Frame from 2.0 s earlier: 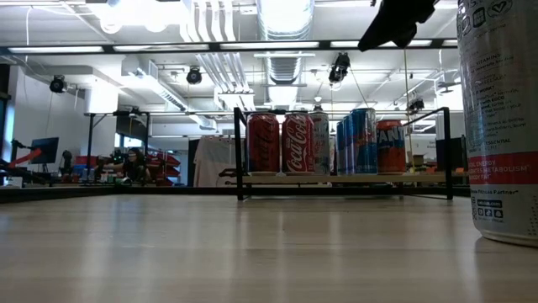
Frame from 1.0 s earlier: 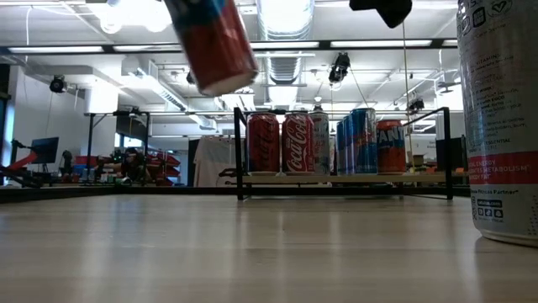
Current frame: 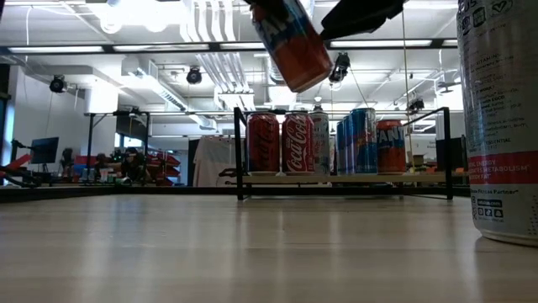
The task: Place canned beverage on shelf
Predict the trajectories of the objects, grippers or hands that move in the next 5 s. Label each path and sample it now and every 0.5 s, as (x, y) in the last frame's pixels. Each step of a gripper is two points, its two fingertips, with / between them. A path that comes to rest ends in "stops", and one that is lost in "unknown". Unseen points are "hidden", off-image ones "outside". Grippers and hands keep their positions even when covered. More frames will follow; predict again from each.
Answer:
orange Fanta can: (291, 40) (312, 28) (315, 28) (322, 27) (336, 32) (347, 54) (339, 26) (324, 6) (319, 2) stops
robot's left gripper: (278, 17)/(279, 17) (297, 3)/(303, 2) outside outside outside (305, 12)/(311, 13) outside outside outside outside (268, 1)/outside
robot's right gripper: (327, 23)/(323, 36) (324, 30)/(319, 42) (321, 34)/(317, 42) (318, 25)/(312, 36) (316, 28)/(311, 35) (333, 71)/(330, 74) (322, 25)/(323, 37) outside/(310, 1) outside stops

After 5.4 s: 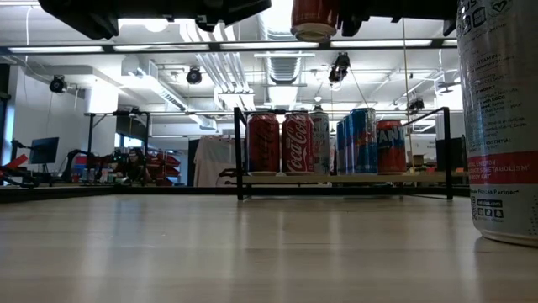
orange Fanta can: (317, 3) (317, 3) (317, 3) (317, 3) (317, 3) (317, 9) (313, 24) (313, 25) (314, 24) (328, 33) (364, 58)
robot's left gripper: (268, 1)/outside (268, 1)/outside (272, 6)/outside (292, 17)/(307, 7) (305, 17)/(325, 7) (306, 23)/(323, 15) (298, 42)/(316, 39) (297, 44)/(315, 41) (297, 40)/(315, 36) (294, 42)/(318, 35) (280, 24)/(302, 15)
robot's right gripper: outside outside outside/(301, 0) outside/(301, 1) outside outside/(299, 5) outside/(300, 16) (297, 3)/(299, 21) outside/(304, 14) outside/(308, 17) (352, 51)/(354, 59)

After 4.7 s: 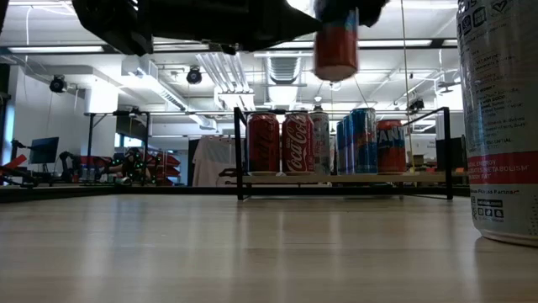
orange Fanta can: (336, 40) (383, 69) (407, 102) (408, 122) (408, 131) (408, 138) (407, 140) stops
robot's left gripper: (292, 34)/(315, 26) (263, 14)/(282, 2) (245, 6)/outside (241, 3)/outside (236, 4)/outside (235, 10)/(254, 3) stops
robot's right gripper: (322, 18)/(323, 32) (367, 58)/(370, 66) (390, 96)/(403, 100) (390, 114)/(405, 114) (392, 118)/(411, 118) (389, 130)/(408, 128) (390, 132)/(410, 129) (389, 132)/(410, 129) (387, 130)/(410, 129) (386, 128)/(409, 126) (374, 93)/(394, 96)

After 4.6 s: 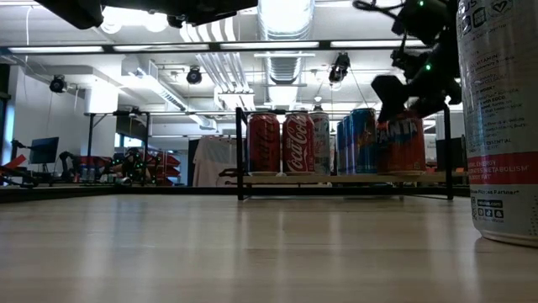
robot's right gripper: (382, 121)/(405, 120) (370, 85)/(388, 91) (405, 101)/(405, 101) (415, 104)/(415, 104) (416, 105)/(416, 105) (416, 112)/(416, 112) (419, 113)/(419, 113) (411, 92)/(411, 92) (398, 105)/(398, 105) (417, 107)/(417, 107) (414, 97)/(414, 97)

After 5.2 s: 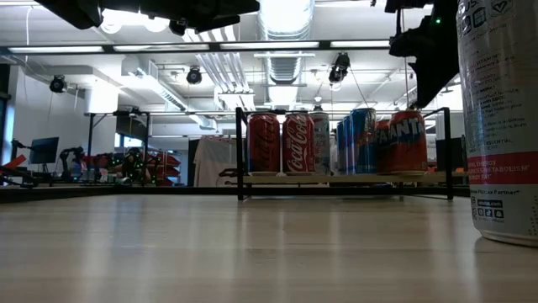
robot's right gripper: (422, 103)/(422, 103) (425, 108)/(425, 108) (424, 109)/(424, 109) (424, 111)/(424, 111) (416, 106)/(416, 106) (418, 114)/(418, 114) (400, 96)/(400, 96) (381, 91)/(381, 91) (383, 95)/(383, 95) (375, 92)/(375, 92) (368, 89)/(368, 89)

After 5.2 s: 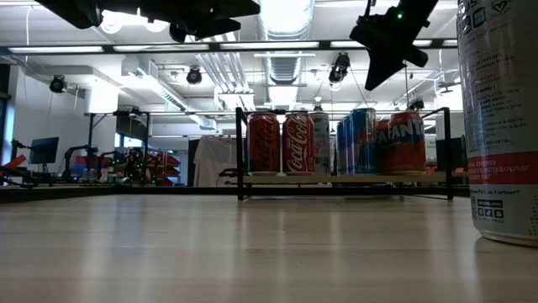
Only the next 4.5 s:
robot's right gripper: (368, 89)/(368, 89) (387, 105)/(387, 105) (400, 110)/(400, 110) (393, 115)/(393, 115) (394, 115)/(394, 115) (396, 109)/(396, 109) (430, 103)/(430, 103) (426, 107)/(426, 107) stops

